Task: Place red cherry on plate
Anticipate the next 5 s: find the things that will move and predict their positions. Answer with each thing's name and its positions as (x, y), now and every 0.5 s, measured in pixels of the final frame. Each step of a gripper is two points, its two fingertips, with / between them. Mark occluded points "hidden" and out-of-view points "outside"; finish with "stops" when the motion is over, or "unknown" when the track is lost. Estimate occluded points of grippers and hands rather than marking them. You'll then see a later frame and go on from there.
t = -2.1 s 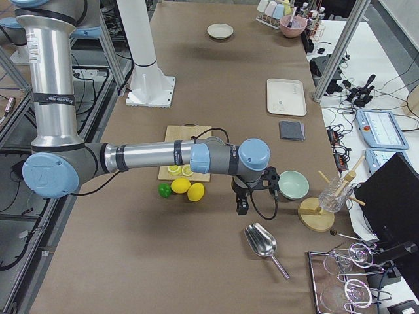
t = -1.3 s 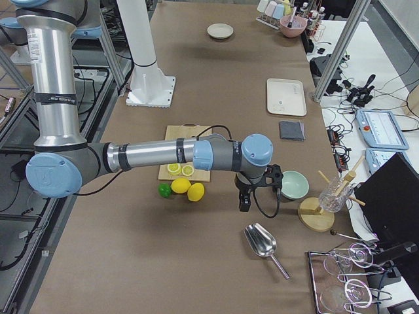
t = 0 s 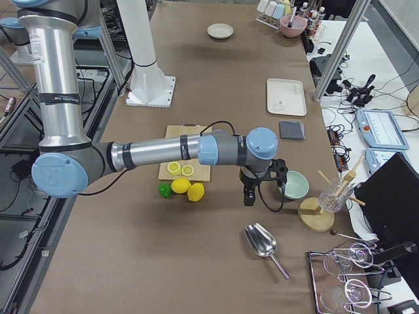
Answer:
robot's left gripper: outside outside outside outside outside/(241, 1) (241, 7)/(240, 13) (231, 22)/(230, 26) (224, 22)/(223, 26) (221, 24)/(220, 27) (220, 27)/(220, 28) (217, 27)/(217, 27)
robot's right gripper: (246, 179)/(247, 202) (247, 177)/(248, 199) (247, 176)/(249, 198) (248, 175)/(249, 197) (248, 174)/(248, 197) (247, 175)/(248, 197) (247, 175)/(248, 197) (248, 173)/(248, 195) stops

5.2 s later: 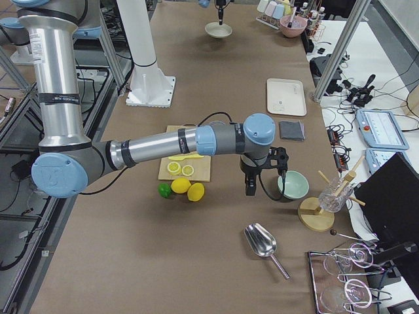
round cream plate: (218, 29) (240, 32) (245, 54) (237, 71) (224, 86) (217, 94) stops
robot's left gripper: (220, 26)/(220, 26) (239, 28)/(239, 28) (246, 48)/(246, 48) (232, 69)/(232, 69) (217, 83)/(217, 83) (216, 85)/(216, 85) (218, 81)/(218, 83) (224, 69)/(225, 74) (229, 66)/(229, 71) stops
robot's right gripper: (248, 170)/(249, 192) (248, 169)/(249, 191) (248, 169)/(250, 190) (248, 168)/(250, 189) (248, 166)/(250, 187) (248, 162)/(251, 183) (246, 154)/(249, 174) (233, 130)/(234, 149) (220, 123)/(218, 140) (212, 127)/(207, 142) (205, 130)/(198, 143)

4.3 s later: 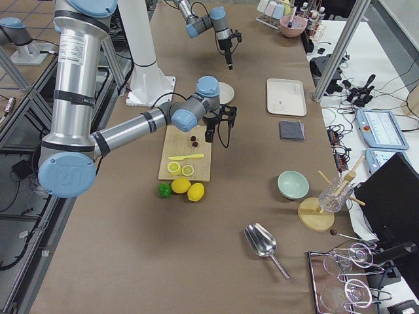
dark red cherry: (193, 138) hidden hidden hidden hidden hidden hidden hidden hidden hidden (215, 93)
dark red cherry: (194, 144) (194, 144) (194, 144) (194, 143) (194, 142) (194, 141) (196, 132) (204, 109) (210, 100) (214, 98) (219, 96)
robot's right gripper: (215, 125)/(212, 142) (208, 128)/(202, 142) (203, 134)/(196, 147) (201, 137)/(195, 148) (197, 138)/(192, 148) (196, 142)/(194, 146) (199, 136)/(197, 140) (206, 113)/(204, 117) (215, 89)/(214, 93) (220, 88)/(219, 92) (219, 91)/(217, 95)

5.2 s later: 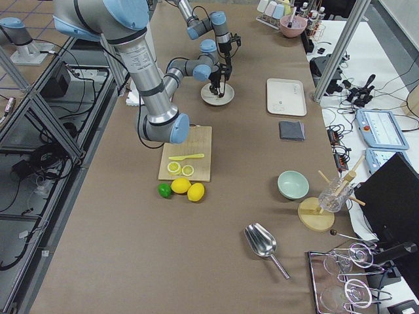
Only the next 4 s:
robot's left gripper: (229, 65)/(229, 71) (233, 62)/(232, 69) (246, 45)/(244, 52) (258, 15)/(255, 22) outside/(250, 4) outside outside outside outside
robot's right gripper: (219, 89)/(217, 95) (224, 82)/(219, 93) (232, 96)/(230, 108) (241, 130)/(243, 145) (235, 187)/(239, 208) (228, 218)/(231, 243) (232, 215)/(234, 240) (236, 208)/(237, 233) (237, 206)/(239, 231)

